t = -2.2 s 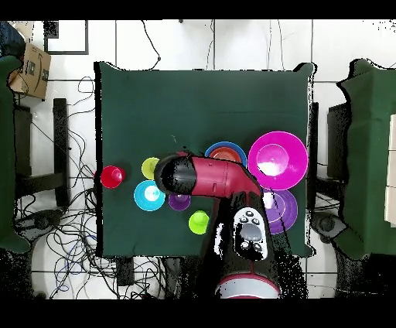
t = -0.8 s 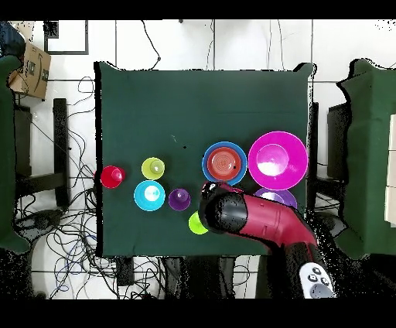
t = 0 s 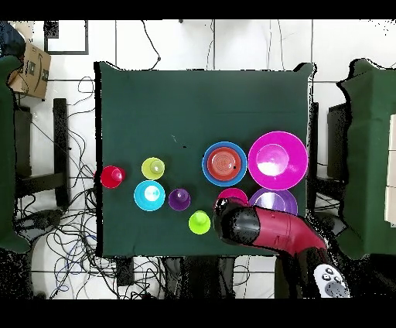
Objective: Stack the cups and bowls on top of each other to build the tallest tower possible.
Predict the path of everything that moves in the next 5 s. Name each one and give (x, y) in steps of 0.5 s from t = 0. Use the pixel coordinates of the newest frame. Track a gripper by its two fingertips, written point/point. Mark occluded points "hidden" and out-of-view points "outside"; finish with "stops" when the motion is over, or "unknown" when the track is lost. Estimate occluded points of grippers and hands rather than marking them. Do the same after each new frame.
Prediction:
gripper: (228, 202)/(240, 205) (214, 199)/(226, 201) (206, 202)/(218, 203) (205, 204)/(217, 205) (206, 202)/(217, 203) (222, 199)/(234, 201) (238, 200)/(250, 202) (235, 202)/(246, 204) (236, 205)/(247, 207) (240, 203)/(251, 205) (244, 198)/(256, 201)

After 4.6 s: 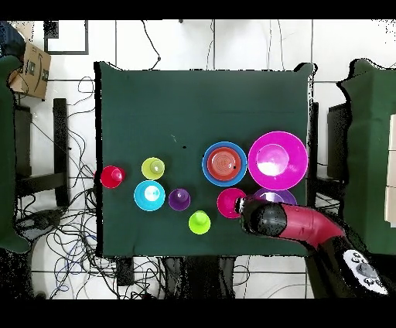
pink cup: (232, 203) (232, 203) (232, 203) (232, 203) (234, 202) (237, 201) (240, 199) stops
gripper: (242, 202)/(253, 204) (245, 197)/(256, 200) (245, 194)/(256, 196) (243, 199)/(254, 201) (246, 202)/(257, 204) (250, 202)/(261, 205) (255, 200)/(266, 203) (254, 199)/(265, 203) (250, 199)/(261, 202) stops

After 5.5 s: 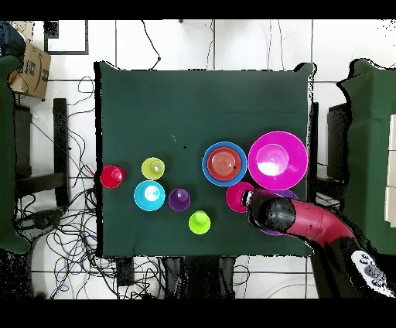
pink cup: (241, 197) (241, 197) (240, 198) (237, 199) (236, 200) stops
gripper: (249, 194)/(261, 197) (255, 188)/(266, 192) (257, 190)/(268, 194) (255, 193)/(266, 196) (256, 194)/(267, 198) (254, 198)/(265, 202) (251, 200)/(261, 203) (251, 200)/(261, 203) (251, 200)/(261, 203) (253, 200)/(260, 203) (256, 201)/(259, 202)

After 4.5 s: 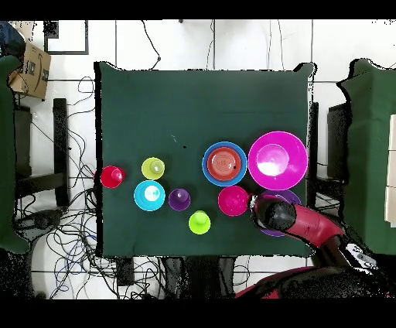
purple bowl: (279, 213) (279, 213) (280, 213) (283, 212) (284, 208) (265, 204) (241, 198) (224, 194) (220, 186) (222, 178) (224, 173)
gripper: (252, 200)/(261, 203) (256, 201)/(259, 202) (256, 201)/(259, 202) (265, 202)/(265, 202) (268, 200)/(268, 200) (253, 199)/(253, 199) (223, 195)/(223, 195) (199, 188)/(199, 188) (198, 181)/(198, 181) (200, 172)/(200, 172) (201, 168)/(201, 168)

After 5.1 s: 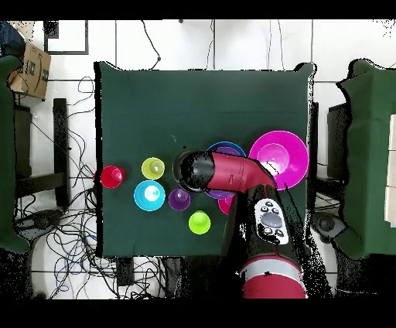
purple bowl: (225, 173) (227, 170) (227, 170) (226, 168) (225, 167) (226, 167) (229, 165) stops
gripper: (202, 167)/(202, 167) (207, 166)/(207, 166) (207, 166)/(207, 166) (201, 165)/(212, 168) (201, 166)/(212, 170) (202, 166)/(213, 169) (205, 160)/(216, 163) (207, 157)/(218, 160) stops

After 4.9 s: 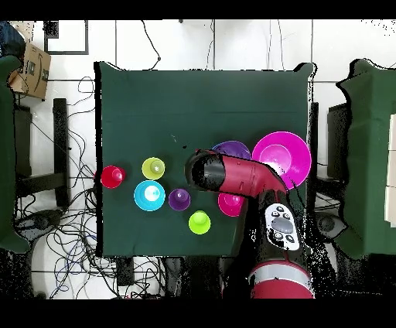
gripper: (209, 156)/(221, 159) (208, 158)/(220, 162) (208, 157)/(219, 161) (209, 155)/(220, 158) (210, 151)/(220, 156) (209, 149)/(220, 153) (209, 149)/(220, 153) (208, 148)/(219, 153) (207, 148)/(217, 153) (206, 149)/(217, 153) (202, 153)/(213, 157)

